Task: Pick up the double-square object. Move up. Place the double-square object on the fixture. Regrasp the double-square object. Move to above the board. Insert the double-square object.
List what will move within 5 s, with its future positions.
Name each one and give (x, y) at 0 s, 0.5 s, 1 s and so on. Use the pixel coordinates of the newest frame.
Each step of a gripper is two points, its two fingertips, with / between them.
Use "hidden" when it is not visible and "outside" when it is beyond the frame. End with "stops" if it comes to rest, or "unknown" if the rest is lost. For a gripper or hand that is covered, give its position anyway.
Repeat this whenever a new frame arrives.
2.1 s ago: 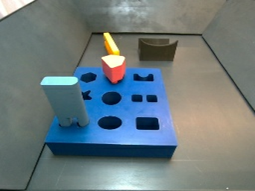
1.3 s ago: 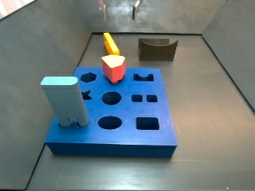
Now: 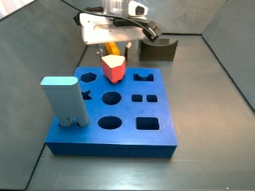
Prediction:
yellow double-square peg: (112, 46) (112, 47) (112, 47) (112, 47) (114, 44) (114, 37) (114, 27) (114, 11) (122, 6) (129, 0) (143, 0)
gripper: (126, 58)/(105, 61) (120, 60)/(106, 61) (118, 60)/(108, 61) (119, 59)/(109, 60) (121, 59)/(111, 61) (121, 48)/(111, 49) (122, 38)/(111, 39) (122, 23)/(110, 24) (122, 6)/(109, 7) (137, 5)/(124, 6) (150, 6)/(137, 6)

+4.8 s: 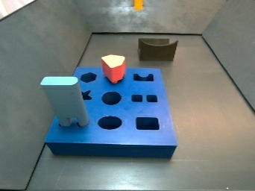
yellow double-square peg: (138, 0) (149, 0) (155, 2) (157, 5) (158, 8) (159, 16) (158, 26) (158, 31) (158, 34) stops
gripper: (145, 5)/(132, 6) (157, 6)/(144, 7) (169, 8)/(156, 9) (171, 9)/(158, 10) (171, 8)/(158, 9) (172, 8)/(158, 8) (168, 25)/(155, 24) (166, 39)/(155, 38) (174, 37)/(148, 36) (179, 17)/(150, 16) outside

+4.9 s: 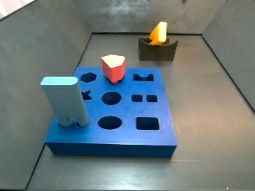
yellow double-square peg: (158, 35) (158, 35) (158, 35) (158, 35) (158, 35) (158, 35) (158, 35) (158, 35) (158, 35) (157, 32) (156, 28)
gripper: (184, 1)/outside outside outside outside outside outside outside outside (178, 16)/(151, 16) (175, 35)/(149, 36) (166, 35)/(154, 35)

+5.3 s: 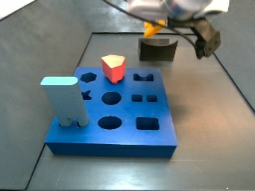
yellow double-square peg: (155, 25) (150, 8) (145, 1) hidden (128, 0) (123, 1) (119, 5) (122, 8) (126, 12) (127, 15) (128, 19)
gripper: (163, 27)/(151, 26) (161, 6)/(147, 6) outside outside outside outside outside outside outside outside outside

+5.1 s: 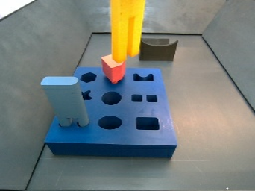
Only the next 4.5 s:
yellow double-square peg: (128, 19) (127, 22) (127, 25) (133, 39) (145, 52) (150, 59) (148, 64) (147, 70) (149, 81) (146, 83)
gripper: outside outside (124, 8)/(124, 1) (128, 22)/(130, 14) (149, 33)/(149, 25) (147, 53)/(147, 44) (153, 55)/(152, 46) (147, 64)/(146, 54) (148, 78)/(147, 68) (143, 80)/(143, 70)

